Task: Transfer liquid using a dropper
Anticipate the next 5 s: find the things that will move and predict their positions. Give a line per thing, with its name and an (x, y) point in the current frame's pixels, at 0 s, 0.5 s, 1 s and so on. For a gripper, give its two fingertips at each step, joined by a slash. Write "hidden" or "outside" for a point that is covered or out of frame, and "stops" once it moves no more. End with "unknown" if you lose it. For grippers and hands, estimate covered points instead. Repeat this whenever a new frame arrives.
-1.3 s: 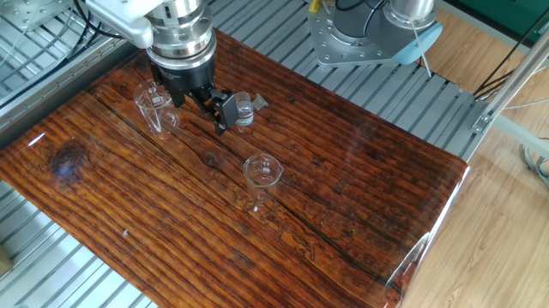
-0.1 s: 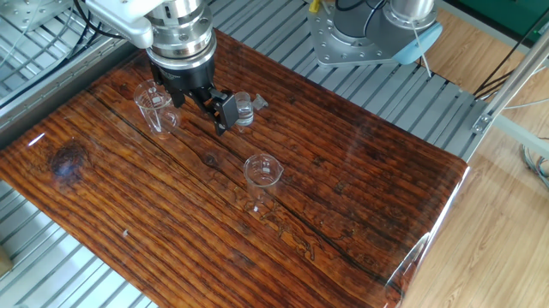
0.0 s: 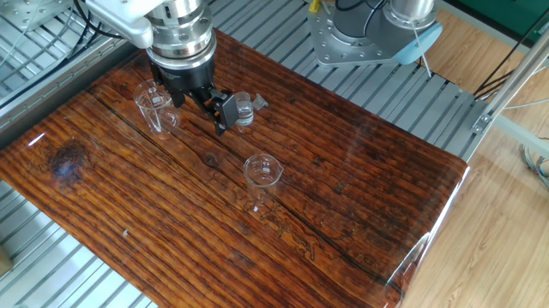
gripper: (222, 129)/(184, 104) (222, 129)/(184, 104) (222, 129)/(184, 104) (222, 129)/(184, 104) (222, 129)/(184, 104) (222, 129)/(184, 104) (199, 133)/(198, 133) (190, 135)/(189, 135) (181, 123)/(180, 122) (177, 114)/(176, 114) (180, 86)/(179, 85)

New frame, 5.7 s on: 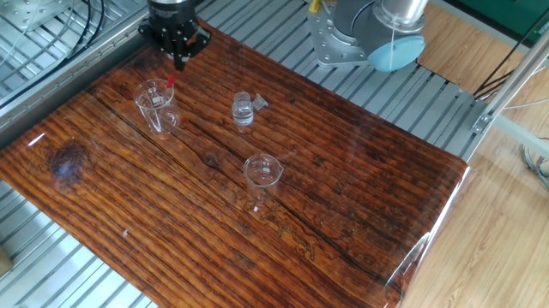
gripper: (187, 71)/(179, 69) (182, 78)/(169, 75) (177, 81)/(160, 77) (177, 81)/(160, 77) (181, 81)/(164, 78) (183, 80)/(166, 77) (182, 79)/(165, 76) (181, 81)/(164, 77) (180, 83)/(164, 79) (181, 83)/(164, 79) (186, 83)/(167, 79)

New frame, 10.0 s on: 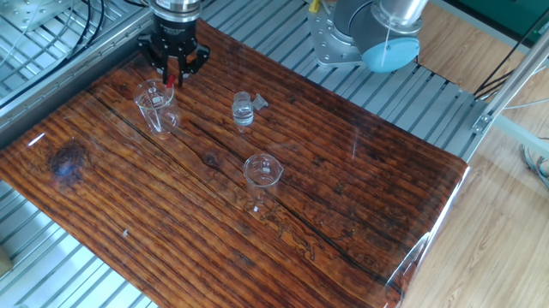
glass dropper with red bulb: (166, 100) (166, 100) (167, 99) (168, 98) (167, 96) (166, 93) (162, 86) (167, 71) (179, 60) (190, 50) (202, 39)
gripper: (183, 86)/(167, 83) (182, 85)/(168, 83) (180, 84)/(170, 83) (177, 83)/(176, 83) (176, 81)/(175, 81) (173, 78)/(172, 78) (169, 70)/(168, 70) (172, 56)/(171, 56) (180, 42)/(179, 42) (186, 27)/(185, 27) (203, 19)/(202, 19)

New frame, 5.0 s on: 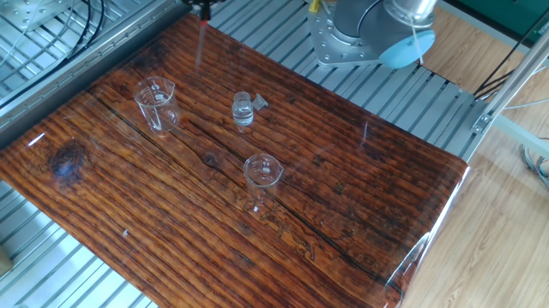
glass dropper with red bulb: (202, 39) (218, 45) (240, 53) (252, 60) (250, 66) (249, 71) (240, 71) (236, 73) (238, 74) stops
gripper: (206, 18)/(205, 18) (239, 31)/(238, 31) (256, 36)/(255, 36) (254, 39)/(253, 39) (256, 49)/(255, 49) (249, 50)/(248, 50) (240, 50)/(239, 51) (235, 52)/(234, 53) (237, 53)/(236, 53) (241, 54)/(240, 54) (241, 55)/(240, 55)

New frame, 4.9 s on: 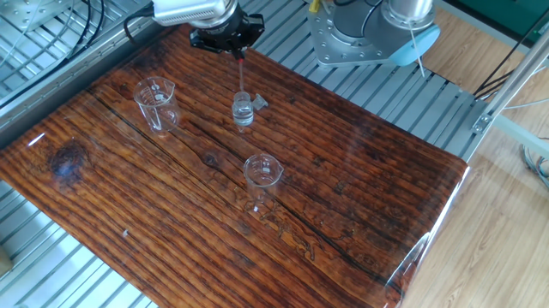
glass dropper with red bulb: (241, 74) (240, 76) (239, 80) (239, 84) (240, 87) (240, 89) (240, 92) (239, 95) (240, 97) stops
gripper: (241, 54)/(240, 55) (240, 57)/(239, 57) (239, 60)/(239, 60) (239, 65)/(239, 65) (240, 68)/(239, 69) (240, 72)/(239, 72) (239, 75)/(238, 75) (238, 78)/(237, 78) (239, 81)/(238, 81) stops

